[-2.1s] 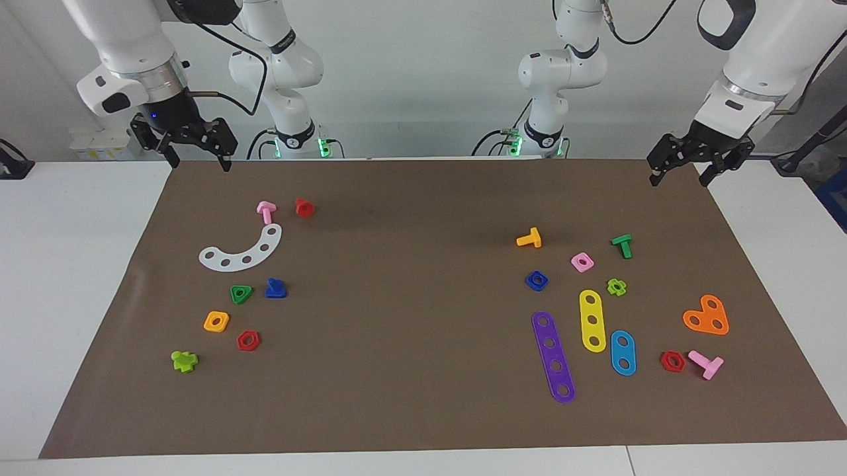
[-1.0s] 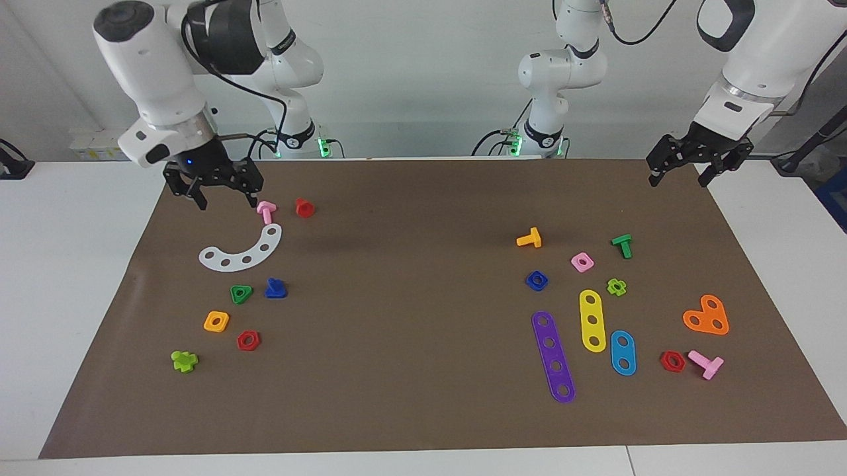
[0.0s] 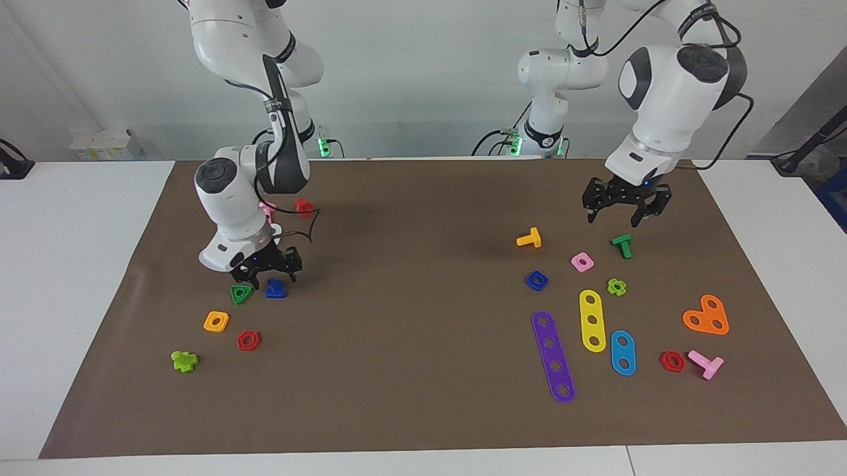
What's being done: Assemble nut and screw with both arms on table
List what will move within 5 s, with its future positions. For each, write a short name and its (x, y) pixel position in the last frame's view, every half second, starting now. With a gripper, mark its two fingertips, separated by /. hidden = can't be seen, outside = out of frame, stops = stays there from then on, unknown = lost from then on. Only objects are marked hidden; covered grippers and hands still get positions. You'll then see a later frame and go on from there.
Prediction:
blue screw: (275, 288) (275, 288) (275, 288) (276, 289) (277, 290) (284, 288) (381, 274) (411, 275) (420, 284) stops
blue nut: (536, 280) (536, 280) (536, 280) (536, 280) (536, 280) (536, 280) (536, 280) (535, 279) (541, 275) (529, 273) (469, 266)
robot's left gripper: (591, 222)/(631, 226) (559, 254)/(593, 266) (535, 266)/(564, 281) (528, 270)/(555, 287) (523, 270)/(548, 287) (524, 270)/(548, 287) (525, 270)/(546, 286) (529, 274)/(543, 285) (534, 271)/(550, 279) (517, 272)/(534, 272) (450, 264)/(466, 260)
robot's right gripper: (258, 287)/(291, 280) (263, 290)/(284, 286) (266, 289)/(282, 286) (267, 290)/(281, 288) (270, 291)/(278, 289) (294, 283)/(303, 282) (389, 272)/(397, 272) (415, 278)/(423, 278) (417, 282)/(426, 282) (380, 276)/(419, 278) (293, 256)/(337, 261)

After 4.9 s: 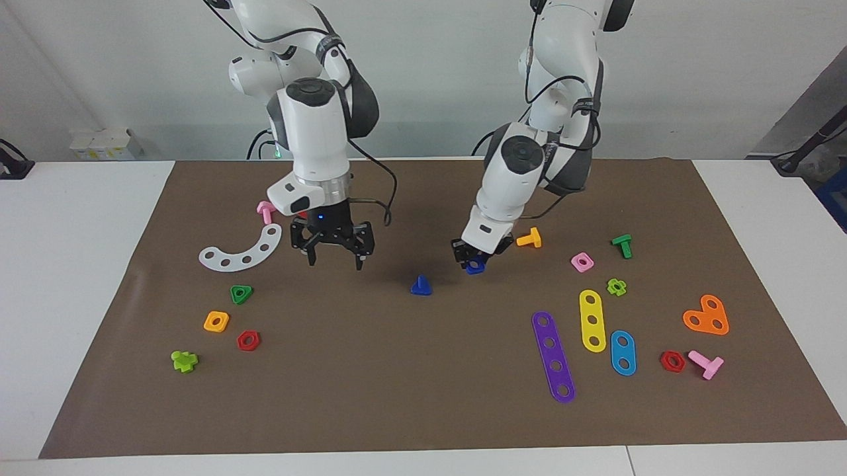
blue nut: (474, 266) (439, 265) (421, 271) (422, 275) stops
robot's left gripper: (460, 266)/(477, 262) (418, 273)/(434, 268) (410, 277)/(426, 273) (412, 279)/(429, 274) (410, 279)/(426, 275) (415, 283)/(449, 273) (521, 263)/(561, 258) (598, 237)/(637, 240) (620, 202)/(661, 204) (646, 177)/(692, 176) (646, 177)/(691, 175)
robot's right gripper: (308, 261)/(351, 266) (220, 216)/(265, 222) (166, 159)/(214, 168) (167, 165)/(216, 170) (173, 168)/(221, 173) stops

